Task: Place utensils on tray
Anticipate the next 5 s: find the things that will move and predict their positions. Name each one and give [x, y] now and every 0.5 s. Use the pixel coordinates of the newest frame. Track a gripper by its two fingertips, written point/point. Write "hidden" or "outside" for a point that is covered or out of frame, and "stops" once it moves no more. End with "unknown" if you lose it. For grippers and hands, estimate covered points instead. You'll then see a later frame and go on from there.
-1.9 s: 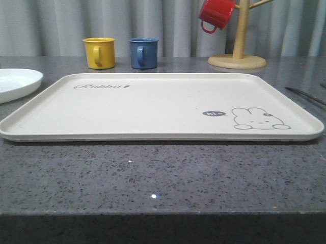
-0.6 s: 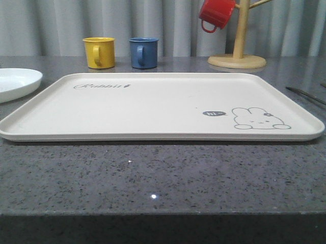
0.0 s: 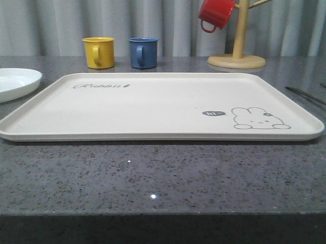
white plate: [10, 85] [10, 85] [17, 70] [50, 82] [83, 94] [107, 103] stops
metal fork: [313, 98] [313, 98] [313, 98] [313, 98] [313, 98] [313, 98] [313, 98] [313, 97] [313, 94] [266, 58] [212, 100]
robot's left gripper: outside outside outside [63, 72]/[64, 72] [37, 19]/[53, 19] outside stops
robot's right gripper: outside outside outside outside outside outside outside [317, 103]/outside [325, 97]/outside [251, 55]/[255, 55] [207, 89]/[212, 90]

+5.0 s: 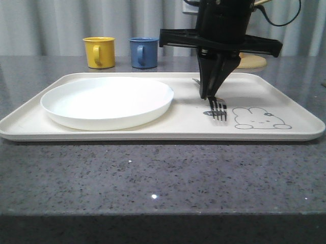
metal fork: [212, 100] [205, 102] stops
pair of metal chopsticks: [324, 85] [324, 85] [324, 85] [324, 85] [324, 85] [324, 85] [320, 82] [304, 71] [259, 84] [232, 99] [231, 101]
robot's right gripper: [207, 89]/[212, 90] [195, 85]/[209, 87] [221, 50]/[237, 50] outside outside outside outside outside [244, 75]/[253, 76] [230, 98]/[244, 101] [270, 56]/[288, 56]

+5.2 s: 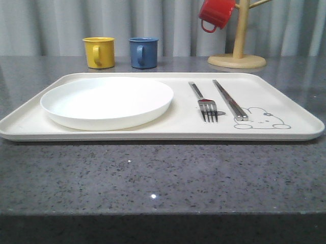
metal spoon: hidden hidden hidden hidden hidden hidden [289, 88] [266, 102] [271, 104] stops
robot's right gripper: outside outside outside outside outside outside [270, 80]/[274, 81] [265, 96]/[271, 98] [263, 61]/[281, 63] outside outside

